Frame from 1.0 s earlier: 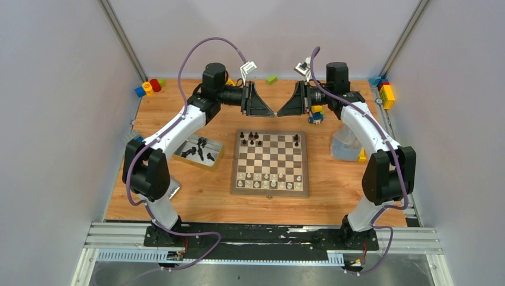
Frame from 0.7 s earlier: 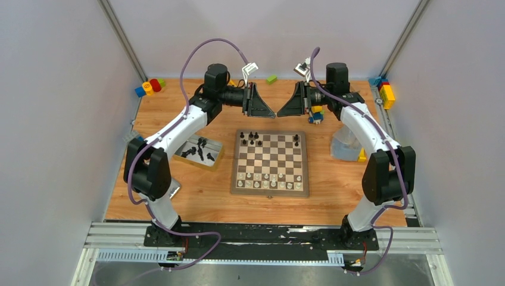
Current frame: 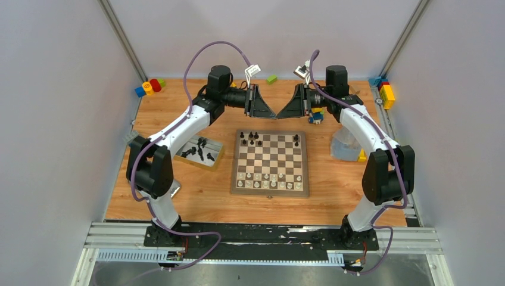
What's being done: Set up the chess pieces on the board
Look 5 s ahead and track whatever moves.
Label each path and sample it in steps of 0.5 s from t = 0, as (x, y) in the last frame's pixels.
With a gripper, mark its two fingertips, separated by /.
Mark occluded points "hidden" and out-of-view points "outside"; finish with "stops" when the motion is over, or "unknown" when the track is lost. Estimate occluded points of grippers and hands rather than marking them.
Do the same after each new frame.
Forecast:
small white chess piece: (277, 117) (277, 117) (275, 130) (289, 157) hidden hidden hidden hidden hidden hidden hidden
robot's left gripper: (277, 117)/(277, 117) (277, 117)/(277, 117) (273, 130)/(273, 130) (288, 160)/(288, 160) (286, 174)/(286, 174) (288, 176)/(288, 176) (289, 178)/(289, 178) stops
robot's right gripper: (278, 115)/(278, 115) (278, 115)/(278, 115) (315, 109)/(316, 109) (338, 117)/(342, 115) (355, 118)/(360, 117) stops

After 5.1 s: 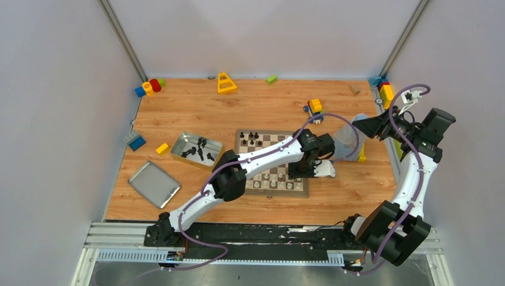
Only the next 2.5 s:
robot's left gripper: (291, 179)/(291, 180) (292, 178)/(292, 180) (294, 173)/(294, 180) (291, 156)/(291, 169) (233, 108)/(246, 125) (169, 105)/(192, 111)
robot's right gripper: (354, 121)/(358, 120) (354, 122)/(358, 120) (354, 122)/(358, 120) (355, 121)/(359, 120) (352, 114)/(366, 112) (352, 114)/(368, 110)

